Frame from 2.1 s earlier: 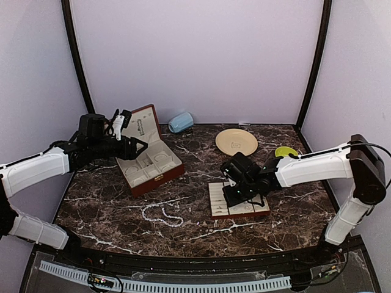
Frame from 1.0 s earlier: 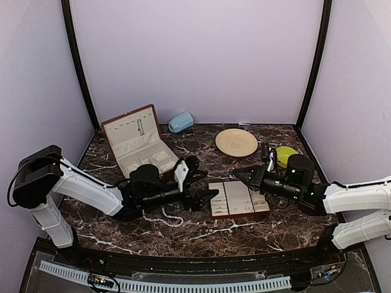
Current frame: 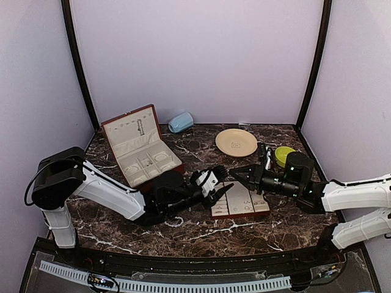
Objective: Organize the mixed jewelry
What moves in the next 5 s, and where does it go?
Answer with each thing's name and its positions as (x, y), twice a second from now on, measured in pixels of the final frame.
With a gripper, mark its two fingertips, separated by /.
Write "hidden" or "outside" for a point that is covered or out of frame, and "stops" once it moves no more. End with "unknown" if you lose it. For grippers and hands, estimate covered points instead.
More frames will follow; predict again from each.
robot's left gripper: (224, 172)/(232, 184) (225, 173)/(231, 182) (227, 175)/(230, 180) (227, 175)/(230, 179) (227, 173)/(232, 182) (225, 174)/(230, 181) (227, 176)/(230, 180) (227, 176)/(229, 179) (220, 186)/(222, 190) (218, 206)/(220, 209) (224, 205)/(226, 207)
robot's right gripper: (230, 172)/(230, 172) (230, 173)/(230, 173) (230, 174)/(230, 174) (230, 174)/(230, 174) (230, 174)/(230, 174) (230, 174)/(230, 174) (230, 173)/(230, 173) (230, 172)/(231, 174) (237, 158)/(245, 165) (259, 180)/(270, 184) (262, 196)/(271, 197)

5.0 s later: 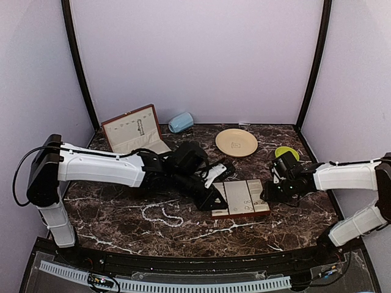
cream-lined jewelry tray: (238, 199) (238, 199) (242, 200) (237, 208) (235, 211) stops
robot's left gripper: (224, 205)/(226, 207) (221, 207)/(223, 208) (220, 207)/(222, 208) (221, 217)/(223, 218) (219, 221)/(222, 222) (221, 224)/(223, 225) stops
robot's right gripper: (262, 196)/(271, 197) (262, 195)/(267, 195) (265, 194)/(266, 194) (262, 201)/(263, 201) (259, 204)/(260, 204) stops

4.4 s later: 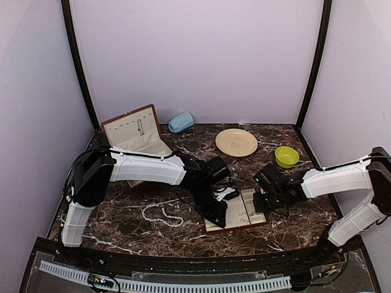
robot's left gripper: (221, 226)/(223, 227) (222, 226)/(224, 227) (222, 226)/(224, 227) (222, 226)/(224, 227) (222, 225)/(225, 227) (222, 225)/(225, 226) (222, 225)/(224, 226) (222, 224)/(224, 226) (228, 219)/(230, 220) (224, 220)/(226, 221) (223, 221)/(225, 223)

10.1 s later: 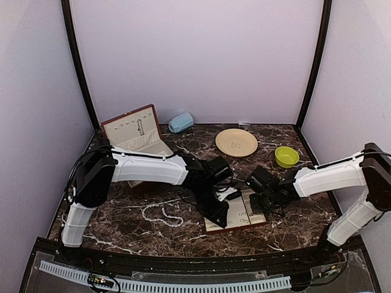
small metal ring: hidden hidden hidden (218, 208) (218, 203) (219, 197) (220, 194) (219, 191) (220, 187) (216, 188) (216, 190)
robot's left gripper: (222, 225)/(225, 226) (228, 220)/(230, 221) (224, 217)/(227, 219) (215, 209)/(217, 211) (215, 199)/(215, 202) (218, 191)/(218, 194) (218, 191)/(218, 195) (218, 191)/(218, 195) (205, 187)/(211, 198) (206, 184)/(210, 197) (212, 183)/(215, 193)
robot's right gripper: (257, 205)/(258, 205) (257, 205)/(258, 205) (257, 205)/(258, 205) (246, 193)/(259, 192) (232, 197)/(236, 198) (222, 197)/(224, 197) (221, 193)/(221, 194) (220, 192)/(220, 192) (223, 186)/(223, 186) (220, 190)/(220, 190) (219, 190)/(219, 190)

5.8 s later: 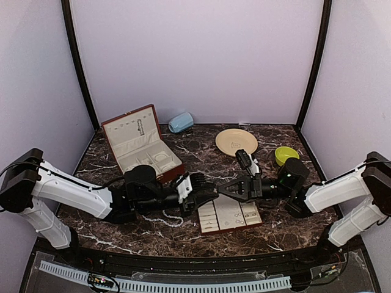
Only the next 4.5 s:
cream-lined jewelry tray: (229, 212) (229, 212) (229, 212) (229, 212) (229, 212) (230, 212) (230, 212) (230, 205) (217, 230) (209, 246)
robot's left gripper: (215, 186)/(218, 196) (216, 188)/(218, 194) (216, 188)/(218, 193) (212, 196)/(214, 200) (217, 201)/(219, 203) (215, 203)/(216, 205) (210, 202)/(212, 204) (203, 193)/(205, 194) (187, 175)/(189, 176) (185, 176)/(187, 177)
robot's right gripper: (219, 190)/(219, 190) (219, 190)/(219, 190) (219, 187)/(218, 189) (237, 171)/(238, 176) (253, 194)/(261, 195) (253, 204)/(259, 204) (254, 203)/(255, 203) (258, 198)/(259, 198) (243, 214)/(244, 213) (235, 235)/(236, 234)

